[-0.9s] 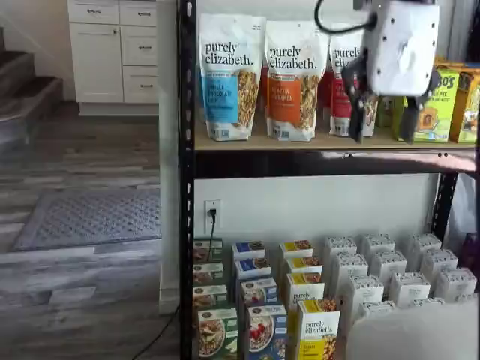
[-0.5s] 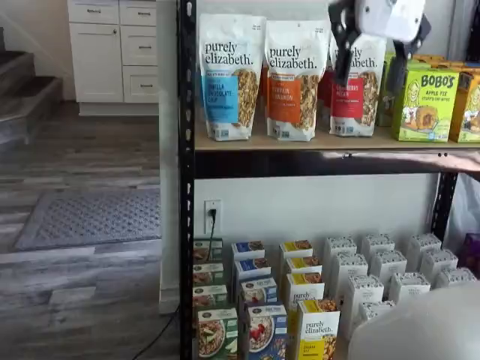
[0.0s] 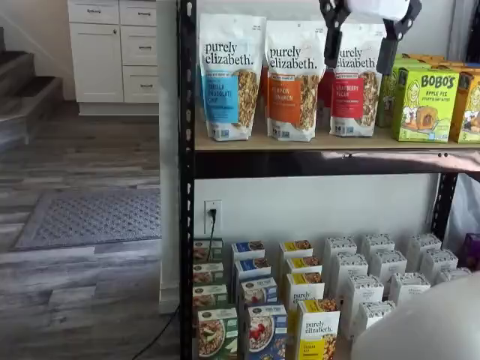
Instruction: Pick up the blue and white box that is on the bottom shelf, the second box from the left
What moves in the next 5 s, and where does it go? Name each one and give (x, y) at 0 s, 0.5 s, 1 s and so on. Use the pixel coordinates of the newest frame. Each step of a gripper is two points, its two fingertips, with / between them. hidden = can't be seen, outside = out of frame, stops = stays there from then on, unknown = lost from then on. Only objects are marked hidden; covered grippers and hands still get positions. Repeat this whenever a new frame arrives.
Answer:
black two-finger gripper: (331, 67)/(383, 74) (323, 85)/(375, 91) (321, 104)/(371, 109) (318, 122)/(367, 127) (313, 148)/(360, 148) (307, 172)/(351, 171) (299, 198)/(342, 197) (293, 225)/(334, 226) (289, 254)/(329, 254) (285, 287)/(324, 287) (276, 323)/(314, 320)

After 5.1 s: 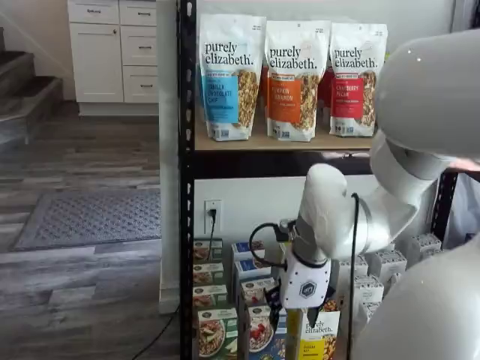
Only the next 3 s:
black two-finger gripper: (275, 330)/(312, 327) (271, 335)/(307, 332) (268, 333)/(304, 331) (268, 334)/(303, 332) (267, 331)/(301, 328) (265, 330)/(298, 327) (264, 327)/(297, 324)

